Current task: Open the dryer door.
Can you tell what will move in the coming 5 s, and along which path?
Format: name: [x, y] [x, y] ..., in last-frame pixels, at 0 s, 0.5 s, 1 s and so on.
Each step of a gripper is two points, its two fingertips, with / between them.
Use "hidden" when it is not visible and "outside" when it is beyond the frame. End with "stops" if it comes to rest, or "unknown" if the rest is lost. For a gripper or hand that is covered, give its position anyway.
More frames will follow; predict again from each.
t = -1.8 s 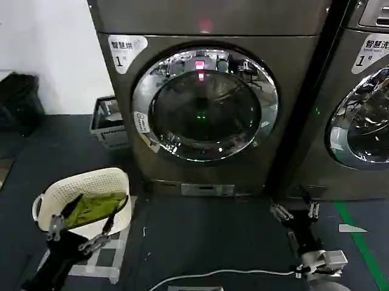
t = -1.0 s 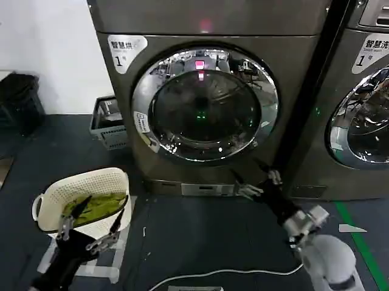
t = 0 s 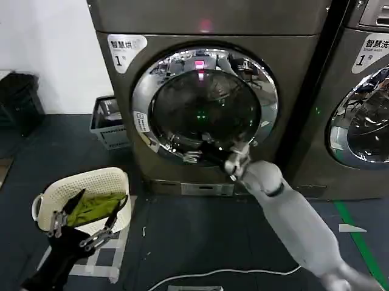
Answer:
round glass dryer door with chrome rim: [205, 105] [205, 105] [205, 105] [205, 108] [204, 115] [203, 123] [207, 133] [216, 146] [219, 150] [255, 167] [300, 177]
left gripper: [85, 189]/[120, 202] [87, 190]/[121, 203] [89, 191]/[123, 203] [86, 184]/[118, 196] [76, 168]/[105, 178] [66, 152]/[92, 160] [78, 145]/[100, 154] [109, 147]/[128, 159] [157, 161]/[167, 182] [197, 168]/[209, 189] [240, 173]/[253, 197]
right gripper: [167, 150]/[184, 129] [154, 144]/[171, 125] [141, 139]/[158, 120] [135, 145]/[149, 125] [139, 166]/[149, 143] [143, 188]/[148, 161] [159, 215]/[158, 182] [184, 241]/[181, 204] [247, 206]/[249, 176] outside outside

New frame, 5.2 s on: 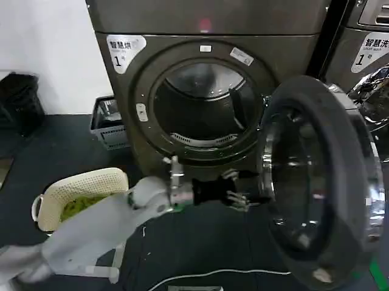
round glass dryer door with chrome rim: [321, 179] [333, 175] [347, 152] [350, 141] stops
left gripper: [258, 174]/[272, 199] [299, 169]/[310, 193] [315, 158]/[333, 183] [313, 141]/[333, 168] [306, 134]/[321, 161] [243, 146]/[252, 174] [181, 157]/[183, 186] [125, 166]/[122, 195] [101, 164]/[95, 187] [94, 165]/[86, 188] [87, 166]/[76, 188]

